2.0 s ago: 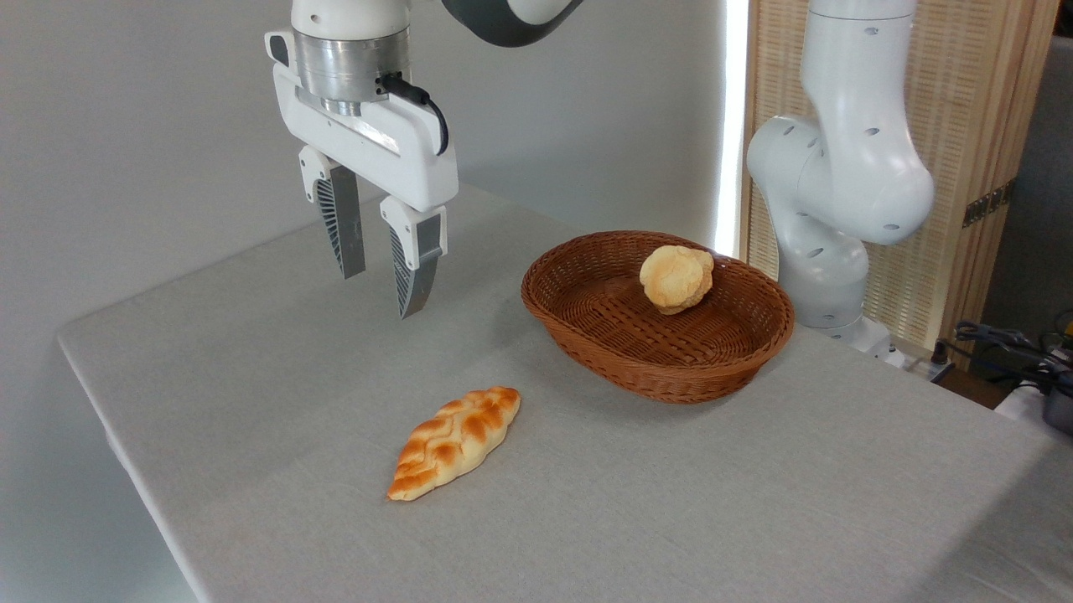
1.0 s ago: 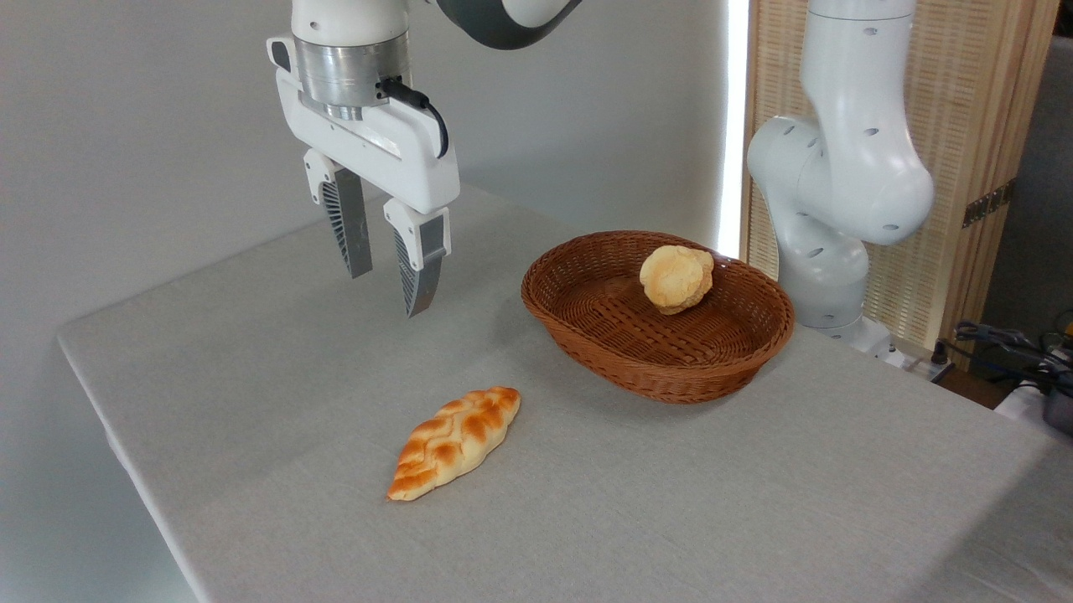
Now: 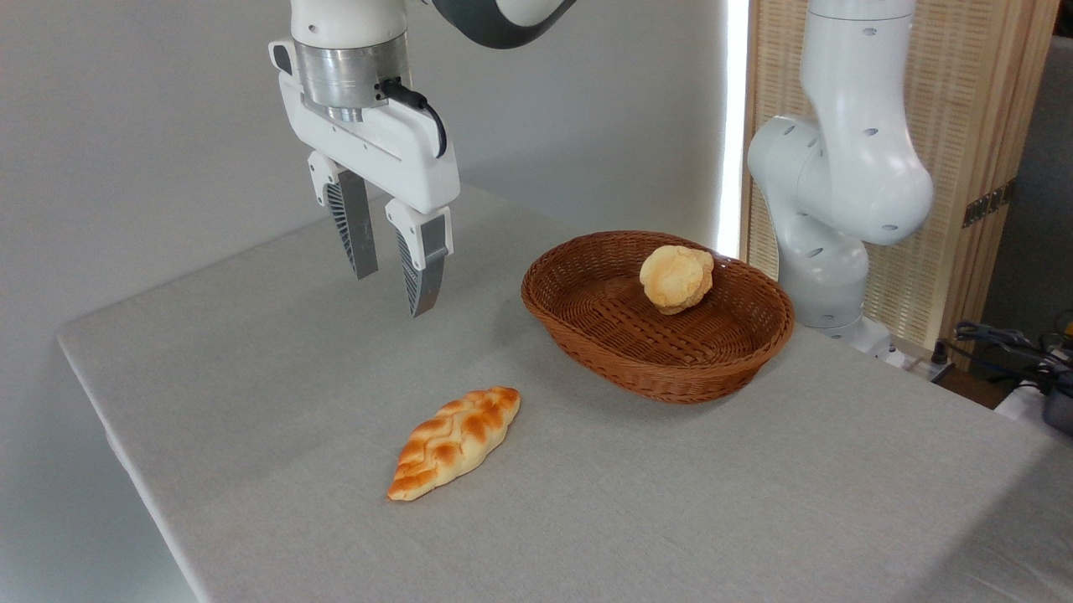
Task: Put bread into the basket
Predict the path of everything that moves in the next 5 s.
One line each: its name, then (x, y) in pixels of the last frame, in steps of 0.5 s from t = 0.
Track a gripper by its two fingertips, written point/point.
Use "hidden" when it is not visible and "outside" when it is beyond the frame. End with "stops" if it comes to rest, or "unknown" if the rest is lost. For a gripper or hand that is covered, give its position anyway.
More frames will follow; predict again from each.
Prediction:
braided bread loaf: (453, 442) (453, 442) (453, 442) (453, 442) (453, 442) (453, 442) (453, 442) (451, 442) (449, 442) (432, 427) (392, 388)
robot gripper: (367, 275)/(424, 313) (369, 277)/(423, 315) (384, 310)/(438, 347) (403, 351)/(458, 386) (414, 379)/(469, 415) (420, 399)/(473, 436) (426, 419)/(478, 457) (426, 421)/(474, 459) (426, 424)/(470, 461) (412, 410)/(452, 446) (377, 370)/(413, 405)

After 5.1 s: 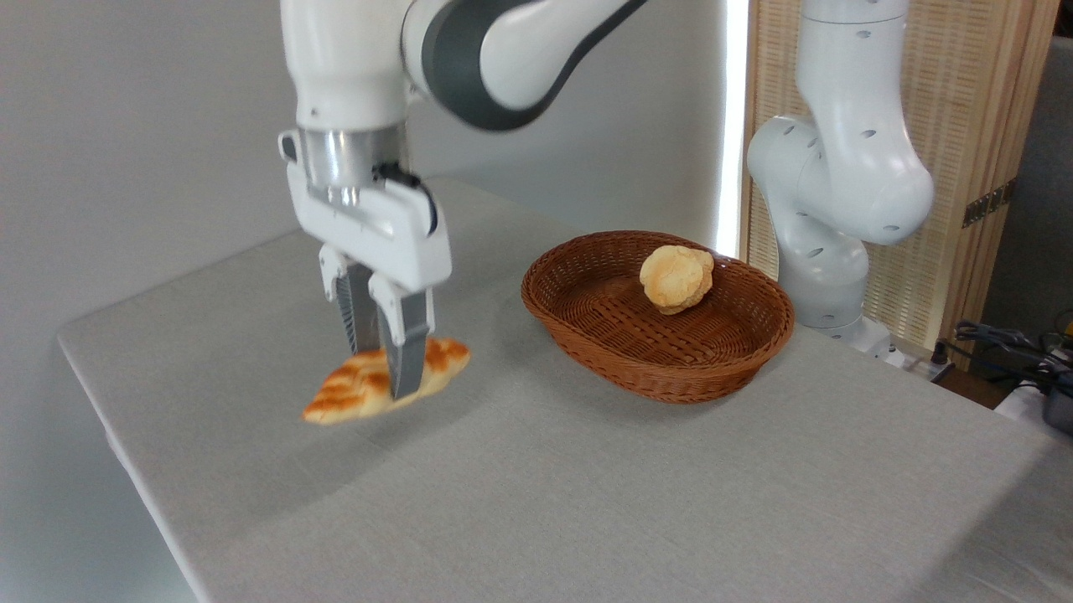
braided bread loaf: (384, 380) (457, 263) (552, 215) (597, 240) (601, 272) stops
robot gripper: (371, 362)/(406, 397) (437, 245)/(476, 278) (530, 201)/(569, 229) (577, 227)/(613, 250) (577, 251)/(615, 272) (496, 240)/(540, 267) (406, 257)/(453, 289) (366, 288)/(413, 323) (359, 322)/(404, 358) stops

